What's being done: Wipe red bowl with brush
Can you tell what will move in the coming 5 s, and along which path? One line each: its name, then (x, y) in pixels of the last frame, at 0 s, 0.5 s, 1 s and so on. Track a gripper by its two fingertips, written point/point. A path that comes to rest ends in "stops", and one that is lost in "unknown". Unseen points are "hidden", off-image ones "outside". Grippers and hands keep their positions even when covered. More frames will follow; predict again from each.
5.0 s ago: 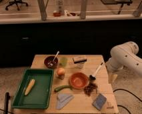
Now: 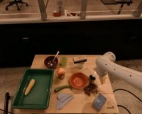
white dish brush with black bristles: (96, 72) (96, 72) (96, 72) (96, 72) (96, 72) (96, 72) (96, 72) (96, 72) (97, 72) (98, 72) (99, 72)
robot's right gripper: (102, 84)/(95, 71) (102, 84)/(94, 72) (102, 84)/(94, 72) (103, 85)/(94, 73) (103, 85)/(95, 73) (103, 83)/(95, 71) (104, 81)/(95, 70) (104, 79)/(96, 68) (103, 76)/(99, 71) (101, 74)/(101, 73) (102, 73)/(101, 72)

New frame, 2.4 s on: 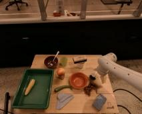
white dish brush with black bristles: (96, 72) (96, 72) (96, 72) (97, 72) (98, 72) (99, 72) (98, 72) (96, 73) (95, 73) (94, 74) (92, 74)
robot's right gripper: (103, 84)/(95, 72) (104, 81)/(95, 70) (104, 79)/(95, 68) (103, 77)/(98, 71) (102, 74)/(101, 73) (102, 73)/(101, 73) (101, 72)/(101, 71) (103, 72)/(102, 71) (103, 72)/(103, 71) (103, 72)/(103, 72) (103, 73)/(102, 73)

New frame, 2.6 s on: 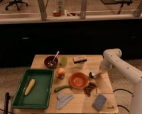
white dish brush with black bristles: (99, 72) (98, 72) (96, 73) (95, 73) (93, 74) (92, 74) (90, 74) (89, 75) (87, 75) (86, 76) (84, 76)
robot's right gripper: (102, 73)/(101, 72) (101, 72)/(101, 71) (103, 72)/(102, 71) (104, 72)/(103, 72) (103, 73)/(103, 72) (103, 74)/(102, 73) (102, 74)/(101, 74) (99, 75)/(98, 75) (95, 76)/(94, 75) (90, 76)/(89, 76) (88, 75)/(88, 75)

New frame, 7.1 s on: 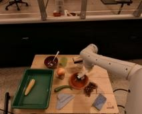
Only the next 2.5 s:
white dish brush with black bristles: (85, 73) (85, 75) (86, 78) (87, 76) (83, 72) (82, 77)
robot's right gripper: (89, 73)/(88, 72) (84, 73)/(83, 73) (86, 78)/(85, 77) (91, 76)/(90, 76) (86, 72)/(86, 72) (84, 77)/(83, 76)

